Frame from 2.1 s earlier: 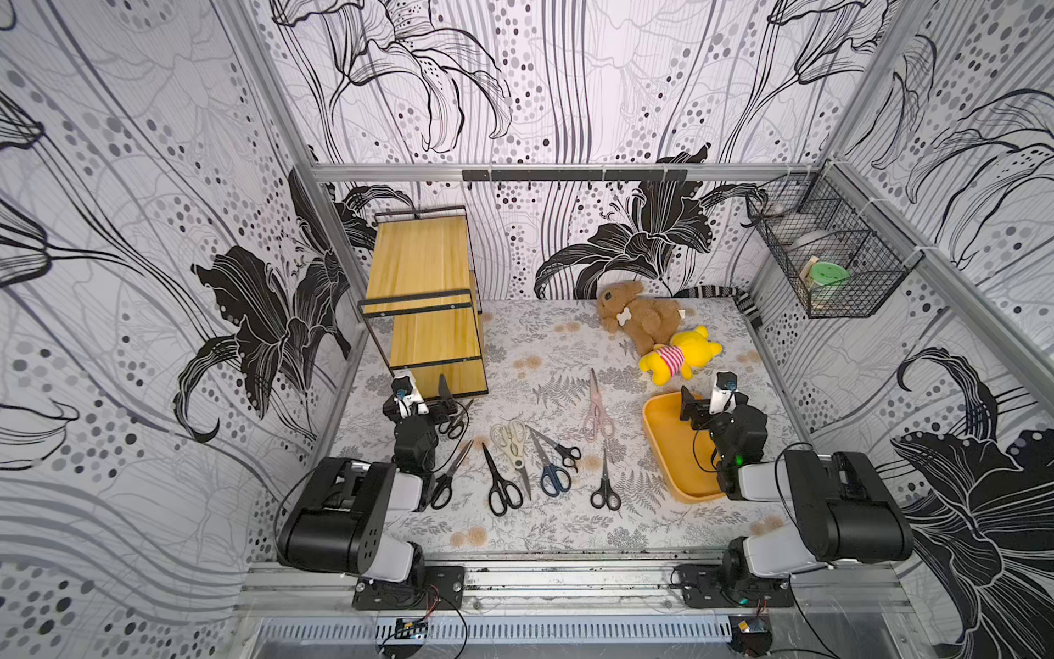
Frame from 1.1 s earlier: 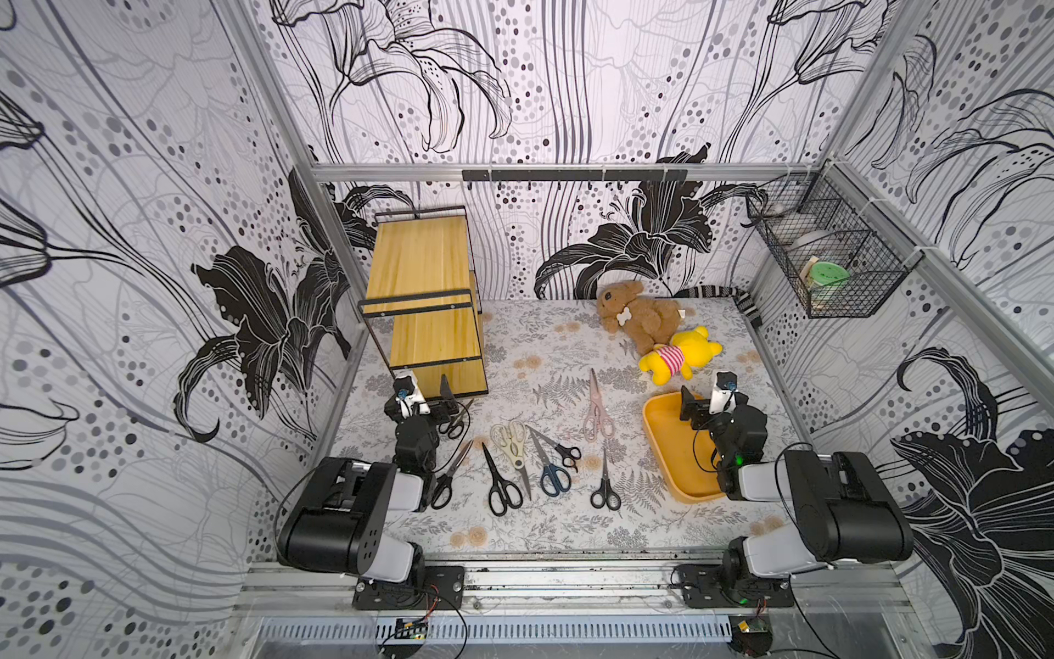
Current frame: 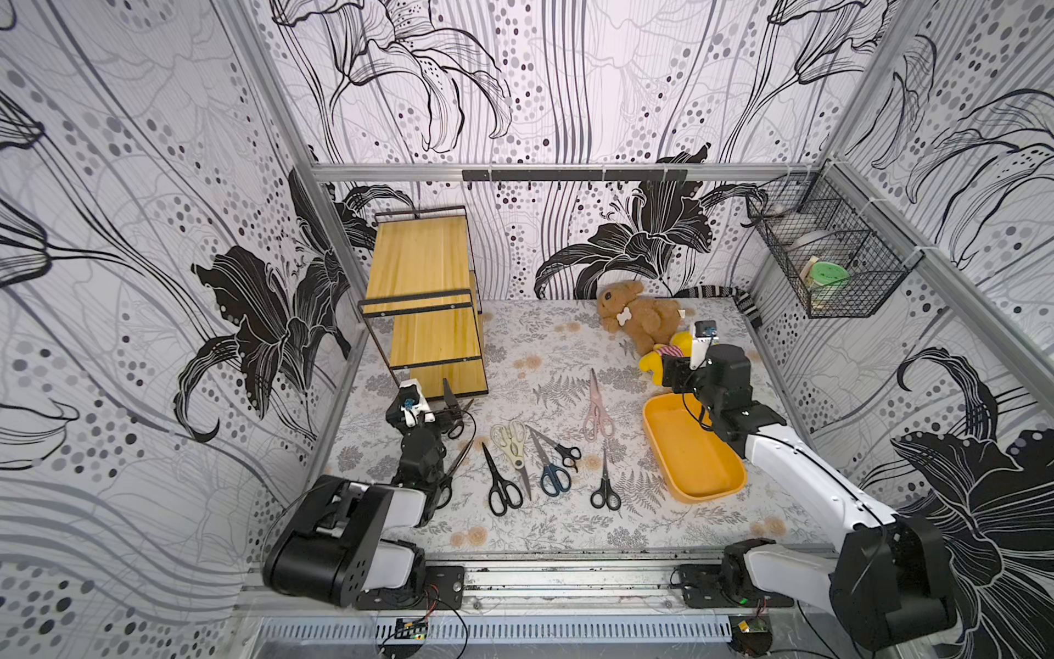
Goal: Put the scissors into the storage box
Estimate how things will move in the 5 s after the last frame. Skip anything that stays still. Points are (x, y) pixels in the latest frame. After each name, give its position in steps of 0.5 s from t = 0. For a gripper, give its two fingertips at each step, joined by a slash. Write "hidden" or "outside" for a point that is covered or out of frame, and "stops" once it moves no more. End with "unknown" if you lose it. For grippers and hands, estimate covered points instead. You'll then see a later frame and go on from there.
pink scissors: (598, 407) (598, 407) hidden hidden hidden hidden hidden (604, 366) (678, 416) (690, 428) (666, 422)
orange storage box: (692, 446) (692, 446) (692, 446) (692, 446) (692, 446) (692, 446) (692, 446) (692, 446) (692, 446) (690, 444) (671, 436)
left gripper: (408, 381)/(446, 379) (432, 353)/(469, 351) (463, 382)/(493, 382) (470, 390)/(498, 392) (468, 390)/(496, 392) (468, 390)/(496, 392) (468, 390)/(496, 392) (504, 405)/(530, 414) (553, 389)/(578, 400) (547, 392)/(571, 402) (545, 392)/(569, 404)
right gripper: (664, 354)/(700, 353) (583, 397)/(609, 390) (576, 419)/(603, 413) (578, 429)/(603, 421) (584, 430)/(604, 423) (590, 427)/(600, 423) (591, 427)/(599, 423) (601, 394)/(609, 390) (673, 442)/(681, 439) (685, 453)/(693, 449) (662, 446)/(671, 443)

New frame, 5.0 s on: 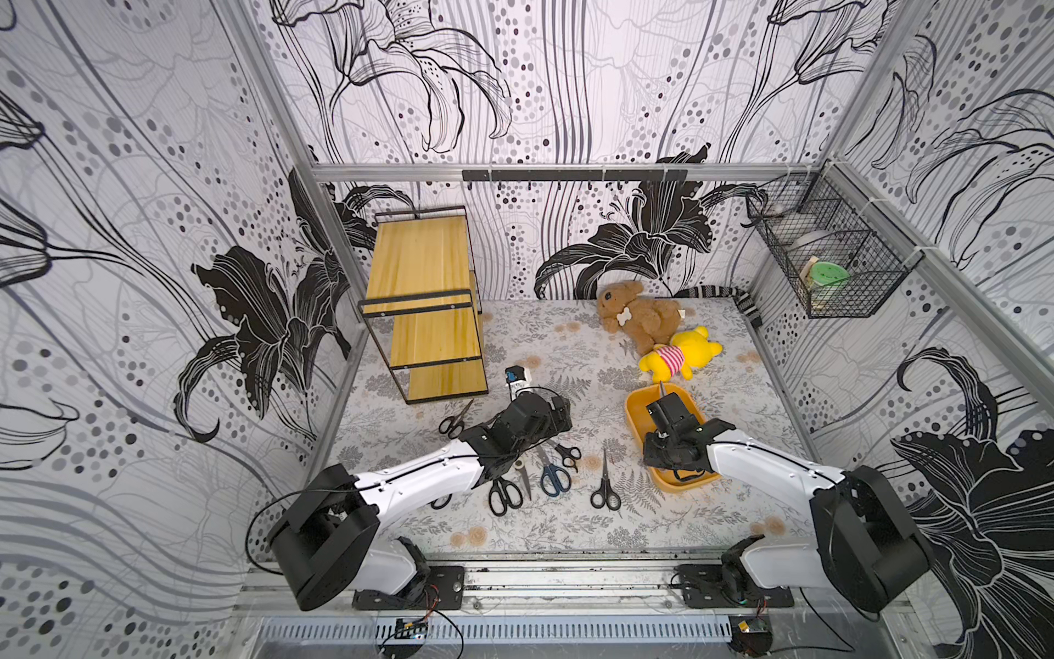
small black-handled scissors: (604, 483) (604, 483) (604, 483) (604, 483) (604, 483) (604, 483) (604, 482) (603, 478) (599, 464) (595, 410) (637, 393)
orange storage box: (672, 437) (652, 427) stops
left gripper: (545, 392)/(570, 404) (540, 397)/(563, 410) (537, 399)/(560, 412) (533, 403)/(556, 416) (532, 404)/(555, 417) (532, 402)/(557, 415) (530, 403)/(553, 415) (519, 405)/(544, 417) (510, 402)/(534, 413) (497, 396)/(523, 404) (495, 395)/(522, 404)
right gripper: (664, 446)/(672, 443) (643, 445)/(654, 441) (630, 450)/(652, 444) (607, 462)/(630, 456) (609, 490)/(631, 482) (605, 499)/(626, 492) (604, 500)/(618, 496) (604, 496)/(613, 494) (601, 484)/(609, 482) (595, 432)/(603, 430) (637, 414)/(645, 412)

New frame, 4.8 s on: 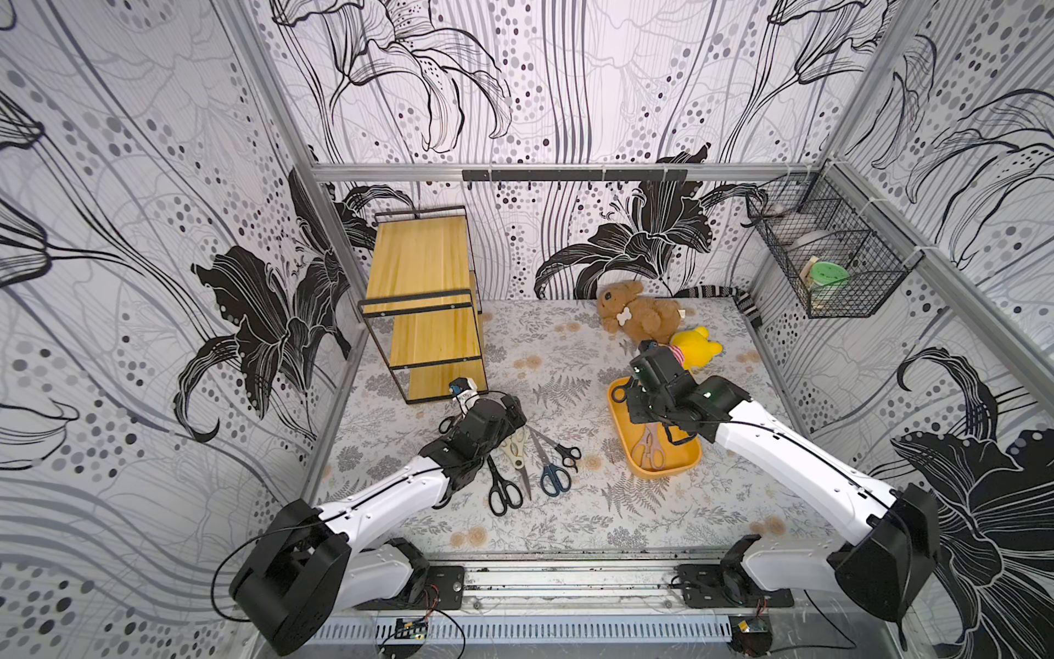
small black-handled scissors: (631, 381) (649, 417) (644, 435) stops
slim black-handled scissors: (557, 446) (557, 446) (557, 446) (557, 446) (557, 446) (557, 446) (557, 446) (557, 446) (557, 446) (559, 438) (561, 414)
left gripper: (496, 395)/(522, 404) (494, 395)/(520, 404) (491, 399)/(517, 409) (491, 399)/(517, 409) (490, 400)/(516, 410) (486, 400)/(513, 410) (479, 403)/(506, 413) stops
right gripper: (631, 402)/(639, 400) (649, 437)/(657, 435) (642, 451)/(652, 451) (640, 447)/(658, 446) (635, 415)/(658, 412) (587, 425)/(610, 419) (563, 448)/(585, 439) (561, 457)/(580, 446) (563, 457)/(576, 449) (566, 449)/(573, 444) (569, 427)/(577, 422)

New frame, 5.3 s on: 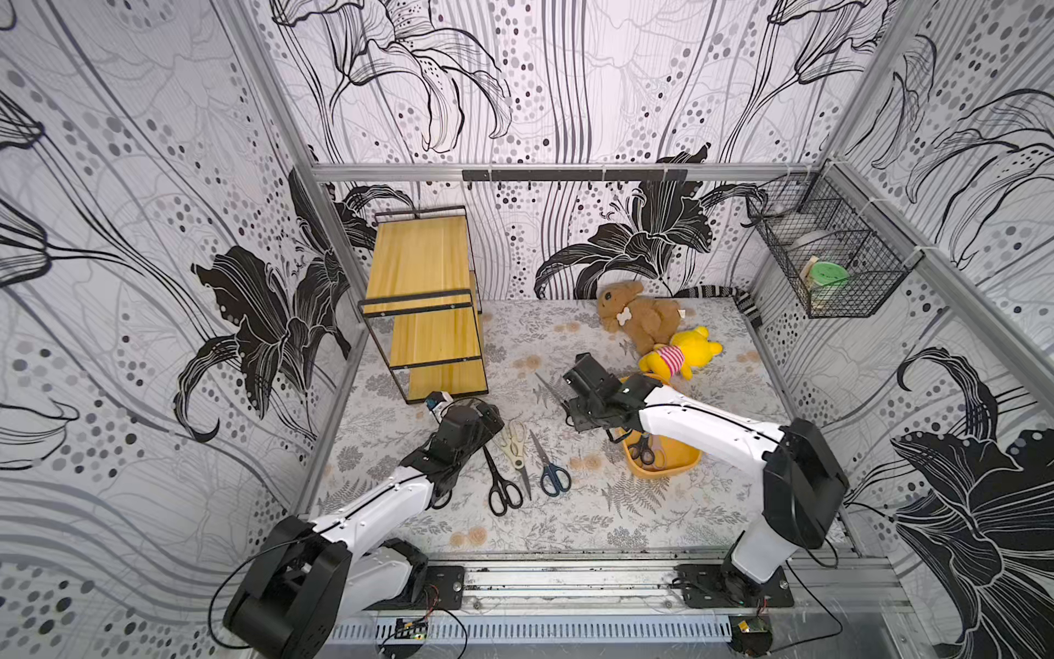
slim black-handled scissors: (562, 399) (614, 376) (642, 407) (644, 428) stops
left gripper: (473, 402)/(499, 412) (476, 397)/(503, 405) (486, 392)/(512, 400) (491, 392)/(517, 401) (493, 389)/(520, 399) (488, 391)/(514, 400) (475, 393)/(501, 403) (458, 392)/(486, 402) stops
right gripper: (571, 414)/(580, 409) (623, 395)/(631, 390) (649, 423)/(657, 418) (647, 445)/(658, 440) (645, 442)/(664, 437) (634, 432)/(656, 427) (598, 440)/(621, 434) (548, 479)/(570, 470) (547, 483)/(567, 473) (554, 480)/(562, 475) (558, 476)/(567, 471)

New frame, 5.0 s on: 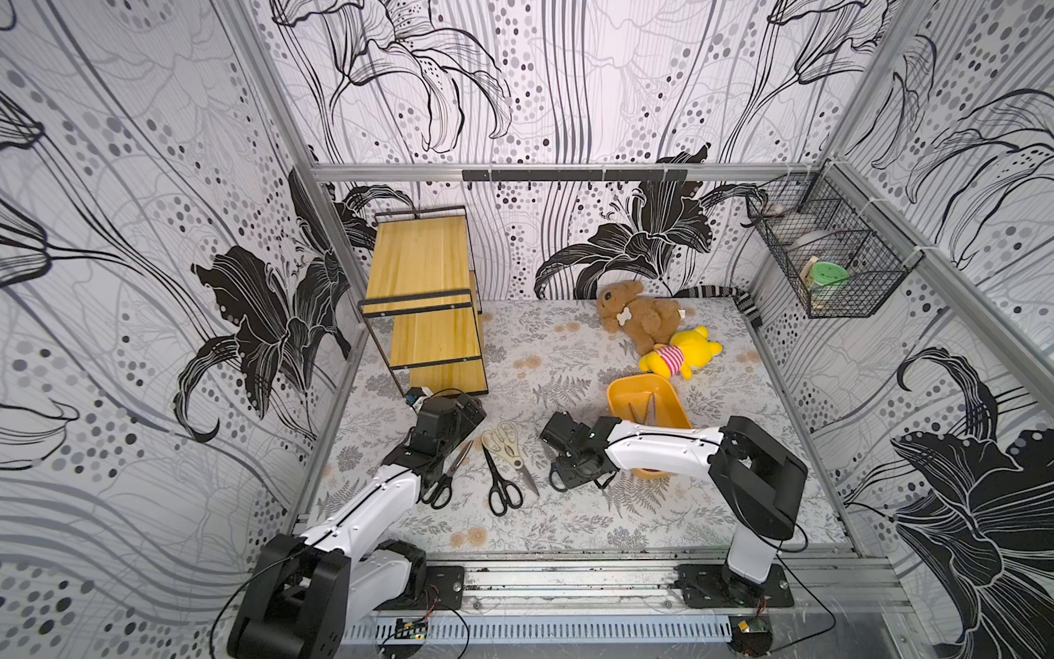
blue-handled scissors: (558, 463) (599, 402) (628, 414) (643, 430) (642, 431) (642, 430) (642, 430) hidden hidden hidden (642, 430)
left gripper: (455, 395)/(483, 405) (457, 395)/(485, 405) (463, 397)/(490, 407) (468, 399)/(494, 410) (472, 400)/(498, 412) (474, 400)/(501, 412) (452, 404)/(477, 417) stops
right gripper: (558, 476)/(567, 471) (603, 420)/(611, 416) (630, 431)/(638, 428) (642, 446)/(655, 442) (629, 441)/(650, 436) (593, 414)/(616, 407) (527, 421)/(550, 412) (503, 430)/(525, 420) (506, 437)/(525, 428) (511, 438)/(523, 432) (519, 438)/(527, 433)

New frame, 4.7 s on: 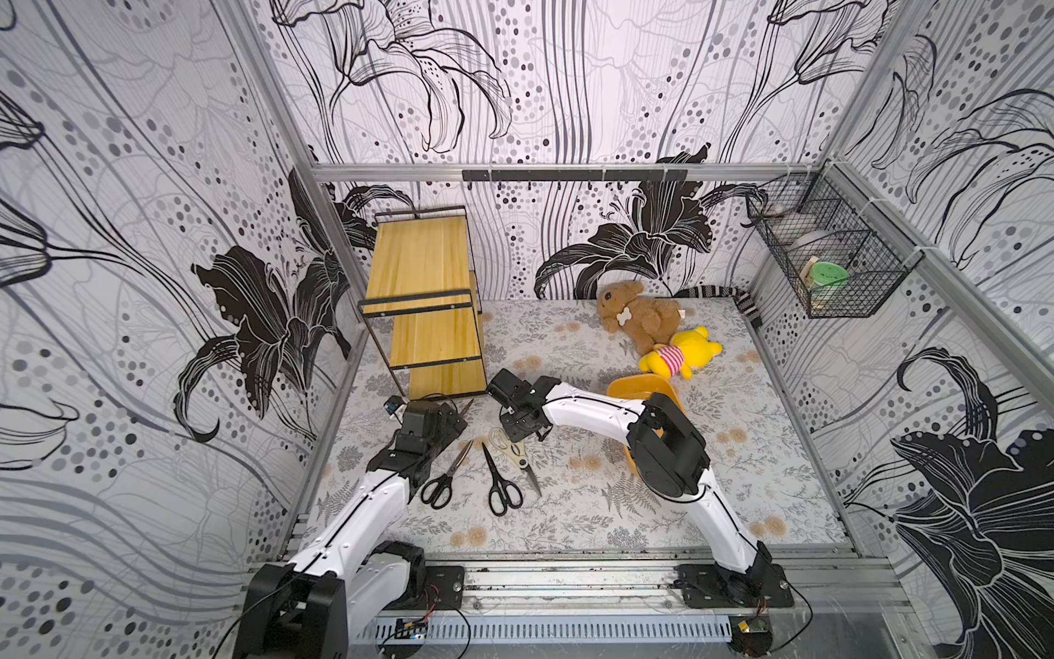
cream-handled scissors: (519, 455) (543, 441) (584, 411) (606, 417) (628, 424) (646, 428) stops
large all-black scissors: (501, 483) (501, 483) (501, 483) (501, 483) (501, 483) (501, 483) (501, 483) (501, 483) (514, 476) stops
left gripper: (438, 407)/(464, 420) (446, 404)/(473, 417) (455, 402)/(481, 415) (465, 402)/(490, 416) (475, 402)/(499, 416) (482, 403)/(504, 418) (478, 407)/(497, 427) (496, 456)/(511, 479) (530, 455)/(540, 479) (493, 416)/(511, 436) (468, 393)/(490, 411)
right gripper: (514, 438)/(522, 433) (540, 423)/(548, 419) (586, 395)/(595, 391) (606, 399)/(619, 396) (627, 403)/(644, 400) (643, 405)/(664, 402) (641, 397)/(664, 394) (599, 433)/(622, 428) (598, 440)/(621, 433) (555, 455)/(576, 446) (536, 468)/(553, 458)

